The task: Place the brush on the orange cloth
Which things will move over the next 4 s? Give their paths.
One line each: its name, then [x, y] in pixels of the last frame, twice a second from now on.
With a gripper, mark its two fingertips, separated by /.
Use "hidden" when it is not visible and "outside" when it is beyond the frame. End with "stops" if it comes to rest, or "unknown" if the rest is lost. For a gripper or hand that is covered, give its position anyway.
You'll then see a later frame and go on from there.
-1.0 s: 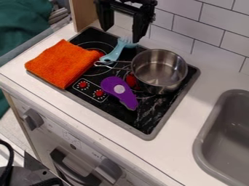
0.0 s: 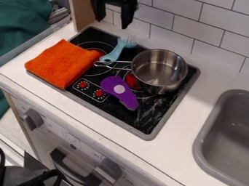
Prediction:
light blue brush: [119, 49] [119, 49] [119, 49] [120, 46] [125, 38] [100, 24] [63, 44] [67, 58] [68, 61]
black robot gripper: [98, 21]/[124, 29] [101, 34]/[126, 42] [103, 46]/[128, 54] [112, 46]/[127, 53] [118, 39]/[128, 44] [93, 26]/[104, 31] [55, 45]/[66, 51] [54, 52]/[73, 59] [55, 34]/[78, 42]

